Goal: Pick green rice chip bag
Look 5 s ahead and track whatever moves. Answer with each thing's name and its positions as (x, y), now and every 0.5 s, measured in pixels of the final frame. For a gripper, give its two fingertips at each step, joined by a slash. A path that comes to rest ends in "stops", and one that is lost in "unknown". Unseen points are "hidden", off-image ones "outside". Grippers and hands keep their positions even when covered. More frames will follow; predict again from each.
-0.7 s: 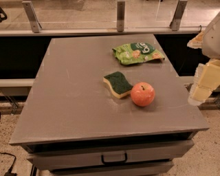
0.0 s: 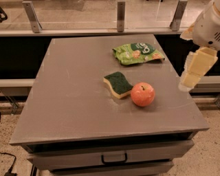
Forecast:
green rice chip bag: (138, 54) (138, 54) (138, 54) (138, 54) (138, 54) (138, 54) (138, 54) (138, 54) (138, 54) (136, 53) (136, 48)
robot gripper: (185, 89)/(183, 75) (165, 72)/(165, 60) (154, 66)/(154, 54) (148, 65)/(148, 53) (146, 65)/(146, 53) (144, 65)/(144, 53) (142, 65)/(142, 52) (140, 64)/(140, 52) (140, 62)/(140, 53) (140, 56)/(139, 51) (140, 44)/(139, 41)

